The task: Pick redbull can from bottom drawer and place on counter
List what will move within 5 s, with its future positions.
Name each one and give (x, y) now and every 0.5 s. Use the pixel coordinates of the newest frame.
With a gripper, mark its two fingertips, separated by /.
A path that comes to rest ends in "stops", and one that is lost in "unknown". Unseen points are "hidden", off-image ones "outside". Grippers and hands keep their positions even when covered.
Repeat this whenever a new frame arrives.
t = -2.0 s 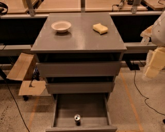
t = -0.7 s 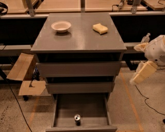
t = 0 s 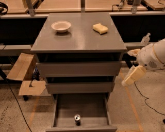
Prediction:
robot gripper: (123, 84)/(128, 53) (116, 86)/(123, 58) (111, 87)/(119, 62) (107, 88)/(115, 66) (102, 89)/(112, 70) (102, 91)/(111, 71) (103, 97)/(112, 75) (100, 105)/(109, 82) (98, 108)/(108, 86) (97, 110)/(106, 89) (95, 111)/(105, 92)

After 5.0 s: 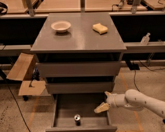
robot gripper: (95, 111)/(105, 92) (94, 112)/(104, 93) (91, 115)/(101, 96) (88, 120)/(97, 100) (86, 122)/(94, 103) (83, 123)/(92, 104) (79, 123)/(89, 105) (76, 123)/(85, 105) (75, 121)/(82, 108) (75, 119)/(80, 111) (76, 118)/(80, 112)

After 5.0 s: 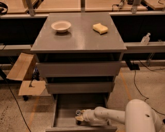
Red Bull can: (79, 117) (81, 113) (85, 111) (93, 106) (98, 101) (104, 98) (111, 88) (112, 83) (112, 77) (114, 67) (118, 45)
robot gripper: (76, 118)/(80, 112) (79, 114)/(83, 108) (83, 112)/(88, 104) (91, 107)/(96, 98) (95, 102)/(101, 93) (102, 100)/(107, 90) (108, 91)/(114, 79) (109, 86)/(114, 73) (109, 81)/(115, 68) (110, 70)/(117, 57) (114, 48)/(121, 34)

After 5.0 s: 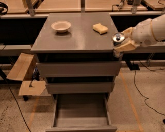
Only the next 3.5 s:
Red Bull can: (118, 45) (120, 30) (117, 28) (114, 29) (112, 29) (110, 30) (109, 31) (108, 34)
robot gripper: (114, 48)/(121, 34) (115, 34)/(123, 18) (112, 31)/(120, 16) (110, 31)/(118, 18) (108, 30)/(116, 18) (106, 31)/(114, 20) (105, 32)/(113, 22) (105, 37)/(114, 21)

